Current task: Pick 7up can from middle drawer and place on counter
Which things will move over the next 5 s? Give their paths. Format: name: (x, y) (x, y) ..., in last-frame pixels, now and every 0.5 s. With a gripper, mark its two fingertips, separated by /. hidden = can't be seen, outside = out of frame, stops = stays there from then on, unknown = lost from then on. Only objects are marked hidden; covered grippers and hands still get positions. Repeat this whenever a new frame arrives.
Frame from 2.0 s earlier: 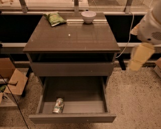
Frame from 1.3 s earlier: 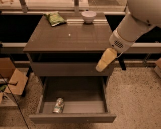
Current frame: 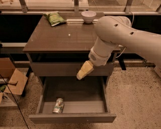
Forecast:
7up can: (59, 106) (59, 106) (59, 106) (59, 106) (59, 106) (59, 106) (59, 106) (59, 106) (59, 106) (60, 106) (62, 106)
robot gripper with yellow fingers: (78, 78)/(103, 60) (71, 84)/(99, 71) (65, 90)/(92, 81) (61, 94)/(88, 89) (59, 95)/(85, 93) (57, 96)/(83, 97) (56, 96)/(80, 99) (54, 97)/(77, 103) (53, 100)/(73, 106) (55, 102)/(70, 108) (58, 102)/(70, 107)

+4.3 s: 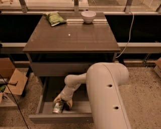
7up can: (59, 106) (61, 106) (64, 106) (72, 105) (81, 103) (93, 92) (104, 81) (119, 59) (131, 40) (129, 39) (119, 35)
robot gripper with yellow fingers: (54, 102)/(70, 108) (57, 102)/(70, 107) (60, 103)/(70, 106) (68, 100)/(78, 104) (77, 98)/(87, 102) (88, 87)/(99, 90) (99, 75)/(111, 78) (111, 53)/(126, 55) (122, 34)/(140, 36) (120, 33)/(138, 35) (111, 28)/(127, 31)

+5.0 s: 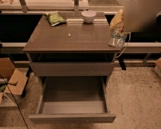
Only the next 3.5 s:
7up can: (119, 35) (107, 30) (99, 27) (93, 26) (89, 27) (87, 29) (85, 30) (85, 30)
robot gripper with yellow fingers: (111, 28)/(127, 31) (100, 23)/(114, 27) (93, 21)/(106, 24) (87, 20)/(99, 22) (84, 21)/(95, 23) (82, 23)/(93, 25) (80, 25)/(91, 26) (79, 25)/(90, 26)

